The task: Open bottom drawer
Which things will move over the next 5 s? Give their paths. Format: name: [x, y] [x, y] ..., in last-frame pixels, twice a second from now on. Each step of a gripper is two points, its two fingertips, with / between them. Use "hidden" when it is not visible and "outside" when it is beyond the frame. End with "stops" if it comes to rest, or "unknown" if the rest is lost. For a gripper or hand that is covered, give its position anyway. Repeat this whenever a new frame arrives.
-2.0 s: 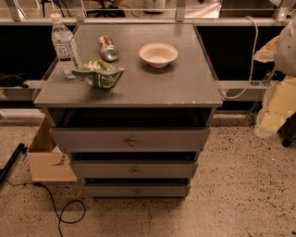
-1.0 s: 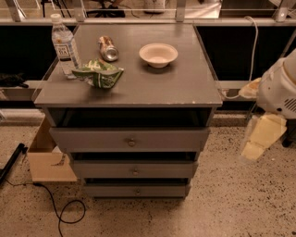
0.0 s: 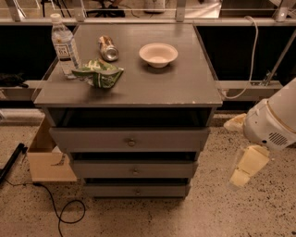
robot gripper: [232, 187]/[224, 125] [223, 194]/[219, 134] [213, 204]/[215, 146] [202, 216]/[209, 157] [191, 224]/[200, 169] [174, 229]/[185, 180] [163, 228]/[178, 187] [161, 228]/[177, 187] [157, 226]/[174, 185] [154, 221]/[173, 177] [154, 217]/[173, 172]

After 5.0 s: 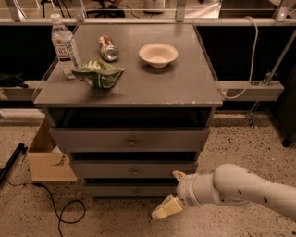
robot gripper: [154, 217]/[173, 172] [153, 217]/[172, 173] [152, 217]/[171, 174] [159, 212]/[180, 176] [157, 215]/[178, 178] [154, 218]/[174, 179] [154, 219]/[175, 181] [151, 220]/[172, 182] [157, 212]/[179, 181] [158, 206]/[181, 179] [158, 205]/[182, 178]

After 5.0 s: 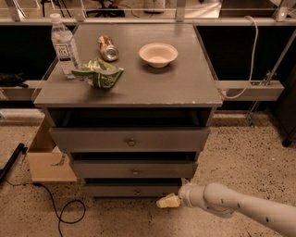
robot gripper: [158, 205]/[182, 178] [153, 205]/[177, 179] [148, 204]/[172, 177] [147, 204]/[172, 177] [148, 207]/[174, 182] [150, 210]/[175, 186] [150, 208]/[175, 185] [150, 204]/[175, 183] [149, 203]/[173, 182] [144, 202]/[169, 181] [142, 201]/[167, 181]

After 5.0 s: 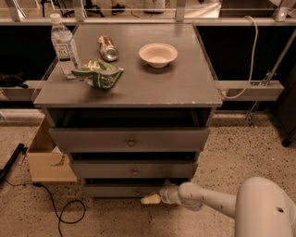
robot gripper: [142, 201]/[167, 181] [141, 201]/[166, 180] [140, 200]/[164, 179] [146, 205]/[170, 186] [147, 206]/[171, 187] [144, 203]/[169, 183] [142, 200]/[167, 180] [142, 200]/[167, 180] stops

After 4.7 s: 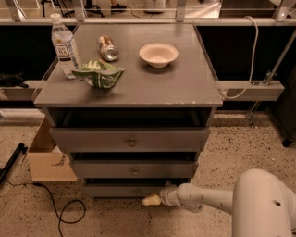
robot gripper: [142, 203]/[167, 182] [142, 202]/[167, 181] [141, 201]/[166, 179] [141, 200]/[165, 178] [141, 200]/[163, 178] [140, 201]/[162, 179] [140, 200]/[161, 179] [143, 195]/[160, 179] [148, 189]/[159, 179] [148, 189]/[158, 180] [148, 190]/[157, 181]

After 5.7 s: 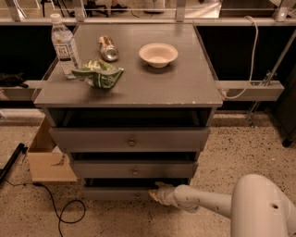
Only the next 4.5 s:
robot gripper: [149, 191]/[156, 183] [150, 192]/[154, 188] [151, 193]/[153, 190] [149, 195]/[155, 188] [145, 201]/[162, 185] [142, 200]/[166, 180] [143, 197]/[166, 179] [144, 198]/[169, 179] [147, 196]/[167, 181] [156, 192]/[165, 185]

